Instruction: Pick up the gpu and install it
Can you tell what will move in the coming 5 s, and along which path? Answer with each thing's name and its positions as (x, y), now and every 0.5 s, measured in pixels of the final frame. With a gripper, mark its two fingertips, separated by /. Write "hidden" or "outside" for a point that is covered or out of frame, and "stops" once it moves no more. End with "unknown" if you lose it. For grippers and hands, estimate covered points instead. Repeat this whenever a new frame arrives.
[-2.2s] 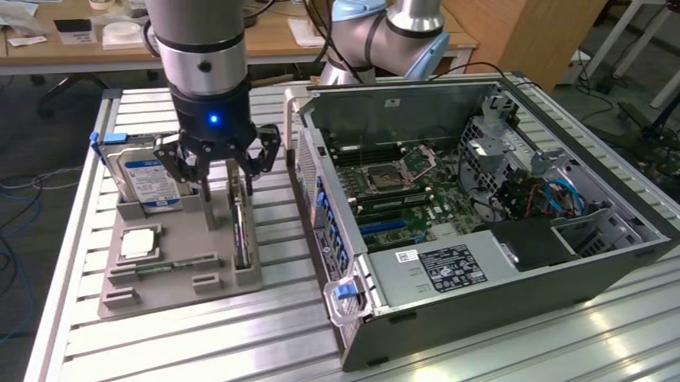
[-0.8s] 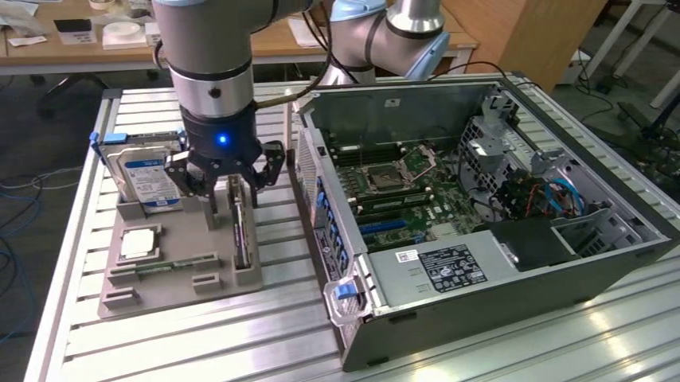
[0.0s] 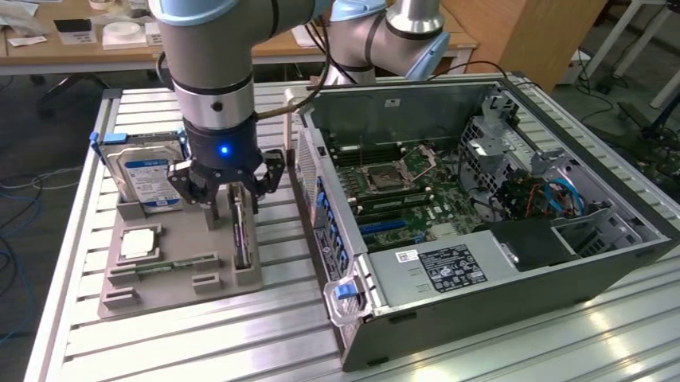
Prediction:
gripper: (253, 211)/(218, 216) (253, 214)/(218, 219) (254, 218)/(219, 222) (254, 221)/(220, 225) (255, 227)/(221, 231) (254, 227)/(222, 231) (252, 226)/(224, 229) (249, 227)/(227, 229) stops

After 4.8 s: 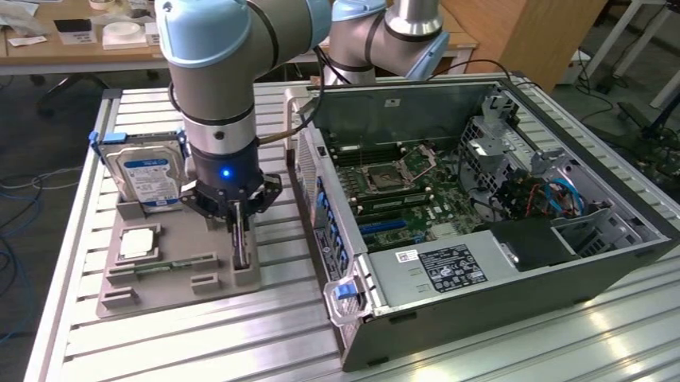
graphics card: (239, 227) (239, 227) (239, 226) (238, 224) (238, 222) (237, 220) (237, 217) (236, 215) (236, 212) stops
gripper: (244, 227)/(232, 229) (244, 227)/(232, 229) (244, 227)/(232, 228) (244, 224)/(231, 225) (244, 221)/(231, 223) (243, 219)/(230, 220) (243, 216)/(230, 217) (242, 213)/(229, 214) (242, 210)/(229, 211) stops

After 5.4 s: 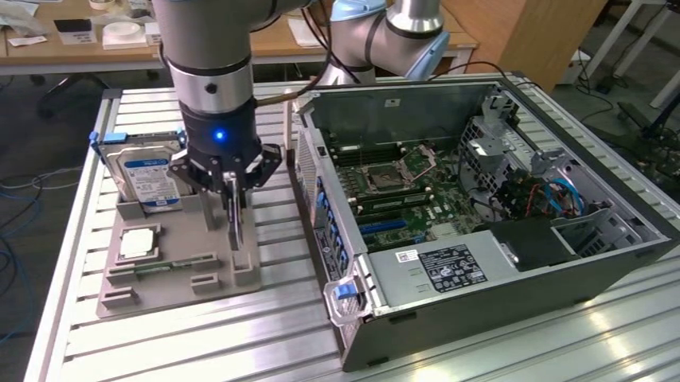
graphics card: (234, 206) (233, 204) (233, 202) (233, 201) (232, 198) (231, 195) (231, 192) (230, 187) (229, 182) (228, 177) (228, 173)
gripper: (241, 204)/(228, 205) (241, 202)/(227, 203) (241, 201)/(227, 202) (240, 199)/(227, 200) (240, 196)/(226, 197) (240, 194)/(226, 195) (239, 190)/(225, 191) (238, 184)/(224, 186) (238, 178)/(223, 179) (237, 174)/(222, 175) (236, 169)/(221, 170)

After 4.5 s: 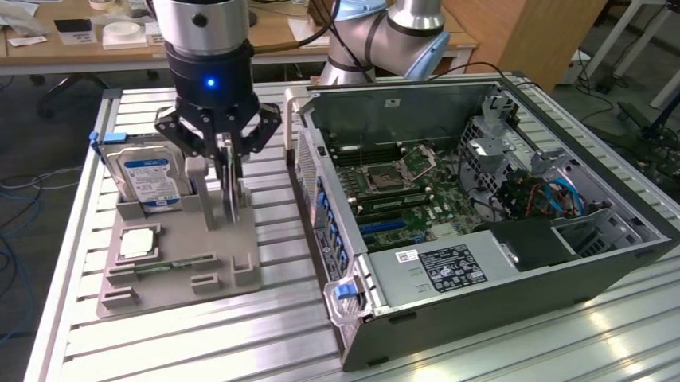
graphics card: (228, 177) (228, 173) (227, 168) (225, 162) (224, 156) (223, 150) (222, 144) (221, 138) (219, 130) (218, 121) (217, 116)
gripper: (237, 174)/(222, 175) (236, 169)/(221, 170) (236, 164)/(220, 165) (235, 159)/(219, 160) (234, 153)/(218, 154) (233, 148)/(217, 149) (233, 142)/(216, 143) (232, 136)/(215, 136) (231, 128)/(214, 129) (230, 120)/(212, 120) (229, 113)/(211, 113)

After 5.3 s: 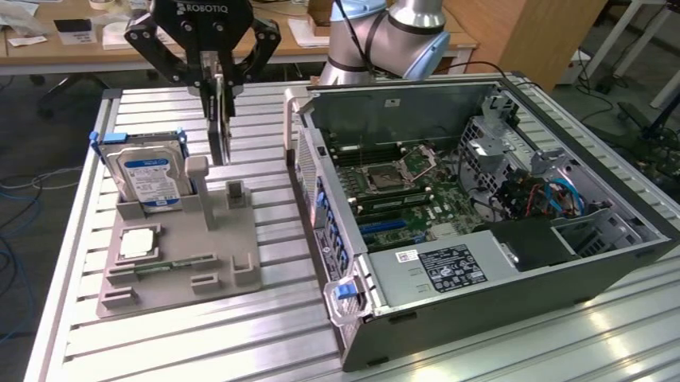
graphics card: (217, 114) (220, 114) (224, 114) (228, 115) (232, 115) (237, 114) (243, 114) (249, 114) (254, 114) (260, 114) (266, 114)
gripper: (229, 113)/(211, 113) (230, 113)/(212, 114) (233, 114)/(216, 114) (237, 114)/(220, 115) (242, 114)/(224, 115) (247, 114)/(230, 114) (252, 114)/(235, 114) (257, 113)/(240, 114) (262, 113)/(245, 114) (267, 113)/(250, 114) (272, 113)/(256, 114)

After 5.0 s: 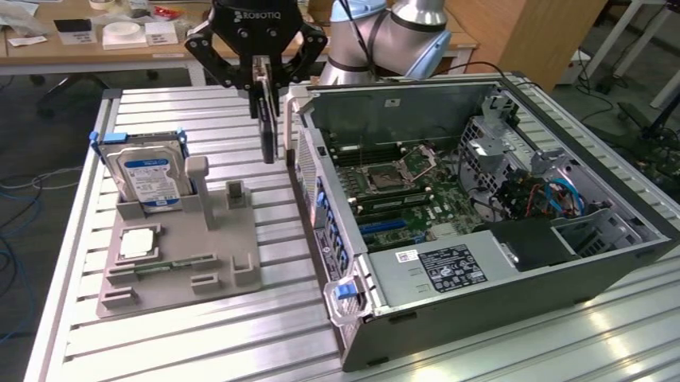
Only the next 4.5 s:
graphics card: (266, 114) (270, 114) (277, 113) (288, 112) (302, 112) (316, 111) (332, 111) (346, 110) (358, 110) (369, 109)
gripper: (272, 113)/(256, 114) (275, 113)/(259, 115) (281, 113)/(265, 114) (290, 112)/(274, 114) (302, 111)/(286, 113) (317, 110)/(301, 112) (331, 109)/(316, 111) (344, 108)/(329, 110) (356, 107)/(342, 109) (367, 106)/(354, 108)

